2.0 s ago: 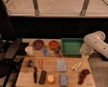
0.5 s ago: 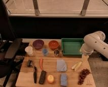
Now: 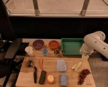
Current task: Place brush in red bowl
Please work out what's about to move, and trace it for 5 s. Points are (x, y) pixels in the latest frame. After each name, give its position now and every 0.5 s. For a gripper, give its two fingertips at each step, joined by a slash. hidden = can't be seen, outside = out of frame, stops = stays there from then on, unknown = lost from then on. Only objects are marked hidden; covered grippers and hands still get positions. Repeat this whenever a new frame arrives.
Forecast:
robot's right gripper: (83, 61)/(80, 51) (83, 61)/(80, 51) (77, 61)/(71, 52) (70, 63)/(63, 54) (70, 62)/(61, 54) (59, 60)/(49, 55) (49, 62)/(39, 58) (48, 62)/(38, 59) (43, 65)/(32, 64) (40, 68)/(29, 68) (39, 71)/(28, 70)

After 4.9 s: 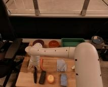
black-handled brush: (33, 71) (33, 71) (34, 70) (38, 65) (42, 59) (46, 53) (48, 51) (50, 48) (54, 48) (54, 47) (53, 47)
robot's right gripper: (38, 70)/(28, 70) (39, 73)/(29, 72) (36, 72)/(33, 72) (37, 68)/(36, 68) (41, 62)/(41, 62) (48, 53)/(47, 53) (51, 49)/(50, 49) (51, 50)/(50, 49) (54, 50)/(54, 49) (55, 49)/(54, 49) (56, 49)/(53, 48)

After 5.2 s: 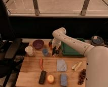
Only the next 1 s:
robot's right gripper: (57, 50)/(52, 48) (58, 50)/(50, 48) (60, 49)/(52, 46)

